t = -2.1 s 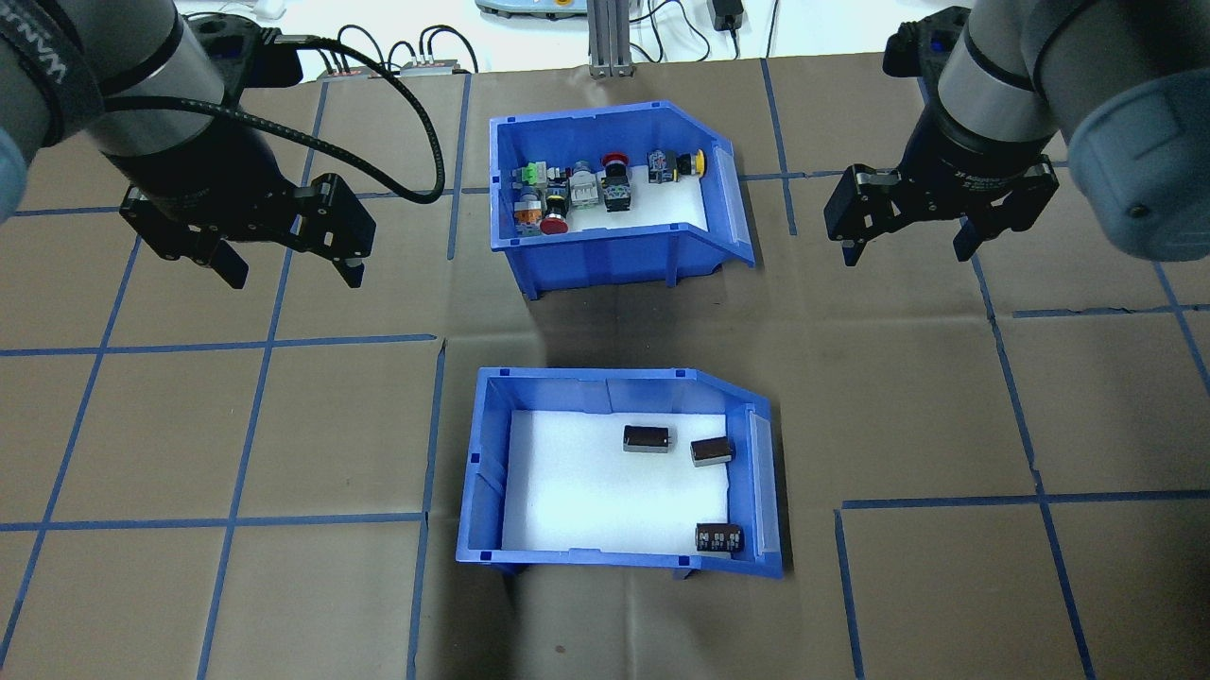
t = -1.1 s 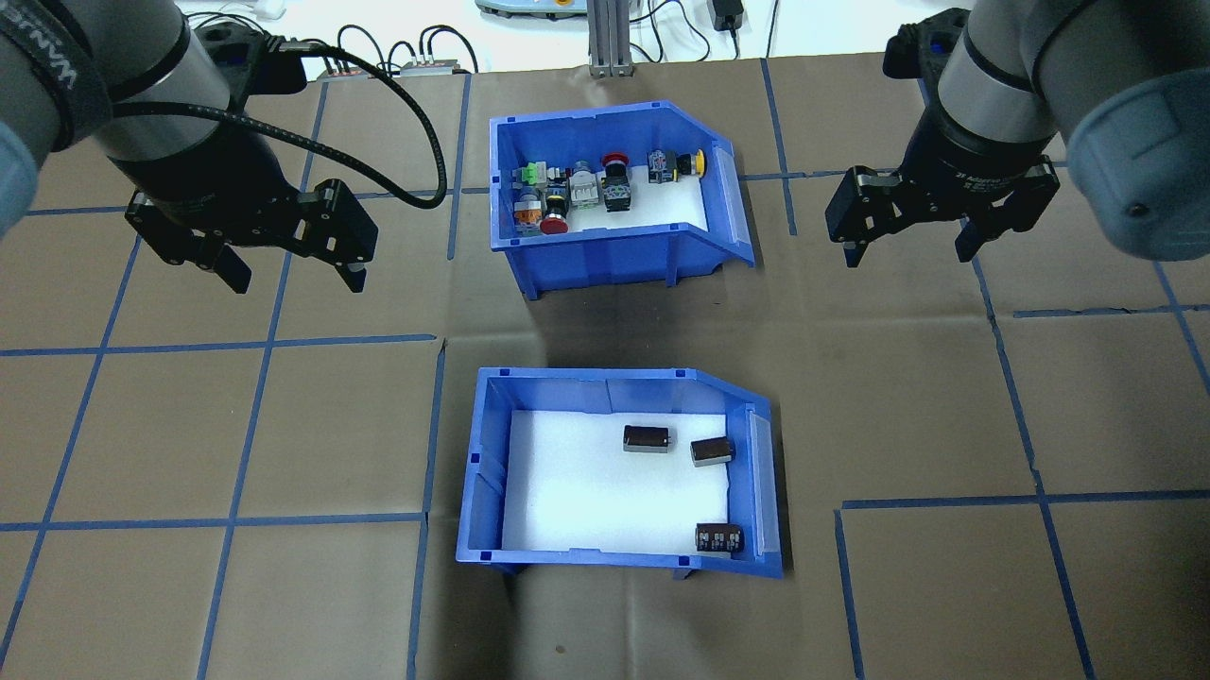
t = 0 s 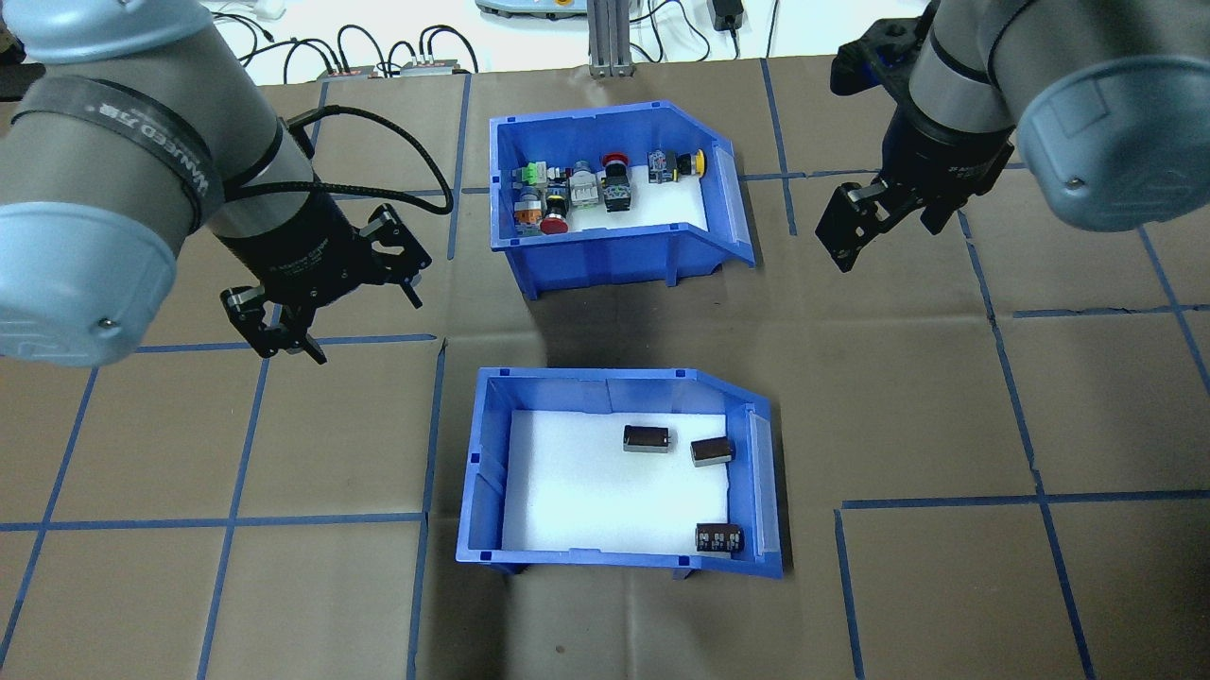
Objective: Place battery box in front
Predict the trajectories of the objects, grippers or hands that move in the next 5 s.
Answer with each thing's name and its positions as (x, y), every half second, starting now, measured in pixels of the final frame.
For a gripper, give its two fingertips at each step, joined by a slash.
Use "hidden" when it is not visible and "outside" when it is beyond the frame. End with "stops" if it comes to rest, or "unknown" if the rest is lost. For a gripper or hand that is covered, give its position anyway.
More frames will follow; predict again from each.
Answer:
blue bin with black batteries: (620, 472) (620, 472) (620, 472) (620, 472) (620, 472) (620, 472) (620, 472) (620, 457) (589, 391) (534, 294) (542, 219)
blue bin with colourful push buttons: (616, 198) (616, 198) (616, 198) (616, 198) (616, 198) (616, 198) (616, 195) (637, 171) (728, 144) (846, 155) (930, 187)
robot's left gripper: (328, 356)/(414, 306) (424, 440)/(483, 368) (513, 536)/(549, 454) (559, 578)/(585, 497) (562, 599)/(587, 518) (567, 603)/(583, 538) (574, 580)/(583, 543) (584, 549)/(584, 549) (560, 478)/(560, 478) (503, 376)/(503, 376) (524, 274)/(524, 274)
robot's right gripper: (842, 262)/(924, 228) (822, 235)/(868, 178) (730, 219)/(744, 152) (605, 242)/(608, 177) (578, 265)/(579, 203) (594, 265)/(595, 243) (600, 244)/(600, 242) (619, 211)/(619, 208) (712, 186)/(712, 184) (844, 193)/(844, 190) (933, 236)/(932, 233)

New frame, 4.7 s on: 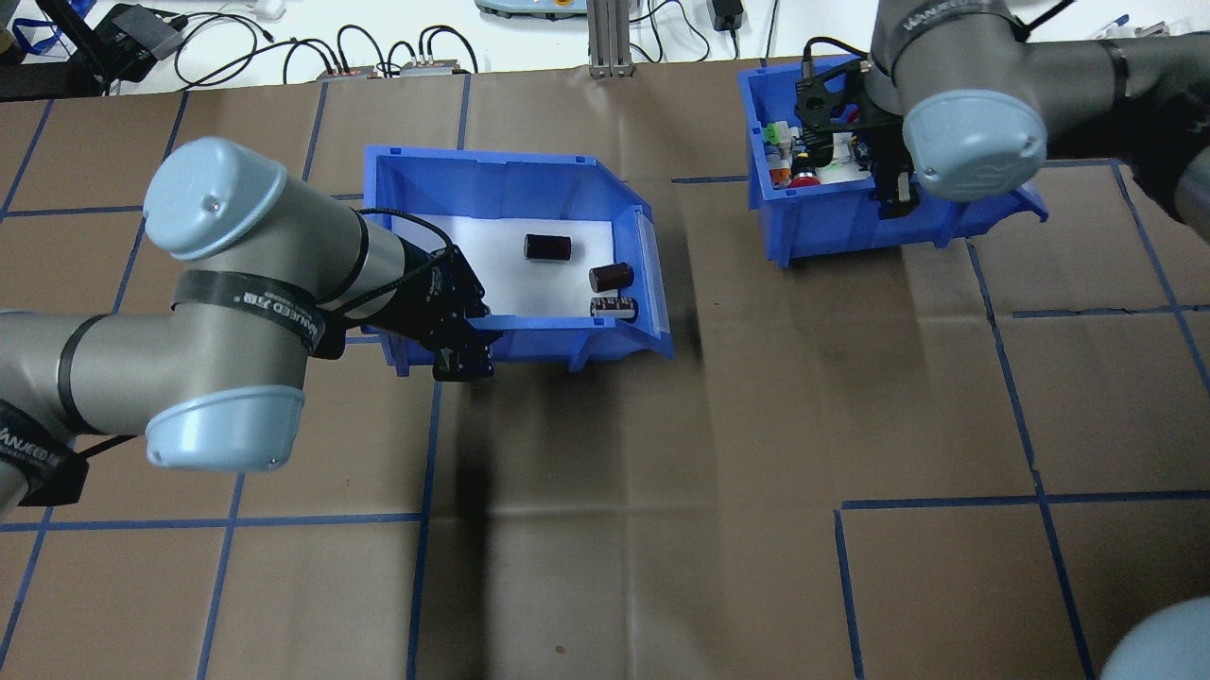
blue bin with black batteries: (514, 259) (557, 197) (601, 188) (635, 183) (639, 187) (639, 200) stops
blue bin with colourful push buttons: (889, 159) (954, 203) (981, 226) (997, 248) (989, 278) (975, 318) (946, 360) (885, 375) (808, 399) (738, 405) (690, 419)
robot's left gripper: (502, 336)/(502, 336) (540, 261)/(540, 261) (587, 253)/(587, 253) (616, 245)/(616, 245) (621, 264)/(616, 218) (615, 265)/(607, 209) (536, 252)/(540, 186) (356, 273)/(416, 212) (223, 240)/(319, 229) (201, 239)/(303, 237) (202, 242)/(303, 241)
robot's right gripper: (879, 203)/(879, 200) (962, 255)/(962, 252) (1009, 286)/(1008, 283) (1016, 308)/(1015, 305) (1009, 344)/(1008, 341) (1001, 387)/(1000, 384) (977, 438)/(976, 434) (892, 456)/(892, 452) (802, 486)/(801, 482) (722, 489)/(721, 485) (674, 504)/(674, 498)

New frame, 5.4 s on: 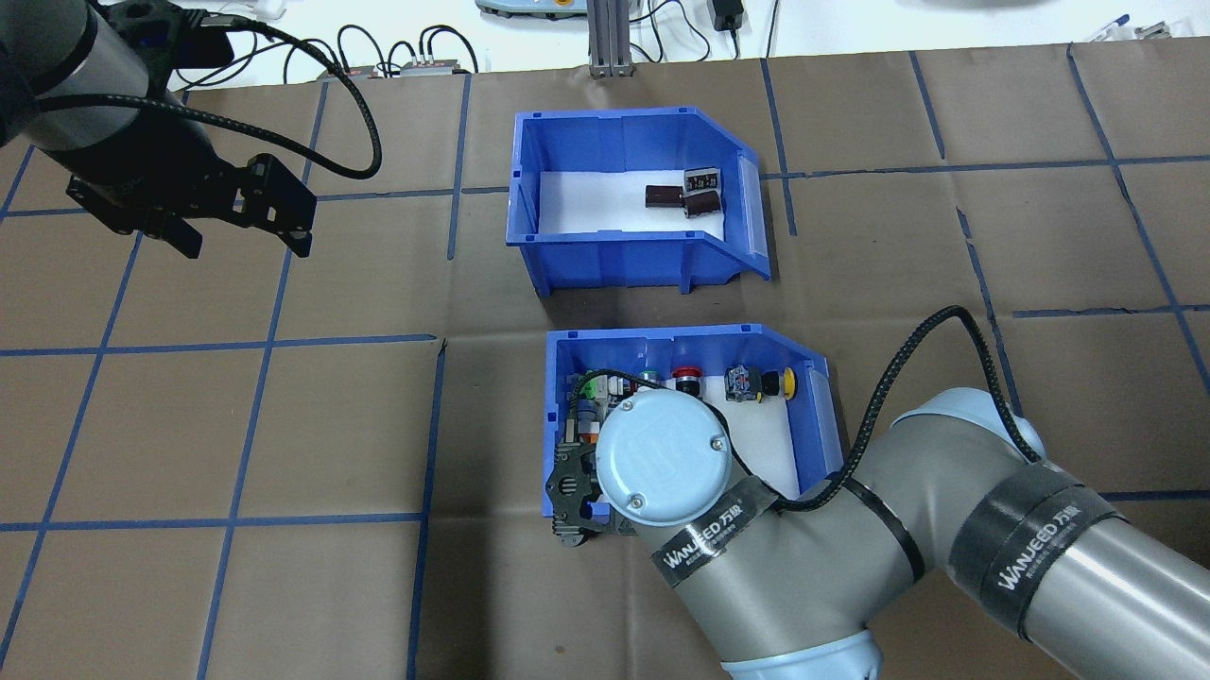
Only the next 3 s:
robot's left gripper: (202, 248)/(303, 248) (208, 250)/(308, 248) (205, 265)/(307, 264) (205, 282)/(307, 281) stops
robot's right gripper: (673, 548)/(671, 467) (673, 549)/(673, 460) (688, 521)/(691, 427) (754, 417)/(782, 333) (842, 320)/(921, 272) (872, 266)/(979, 257) (860, 264)/(964, 268)

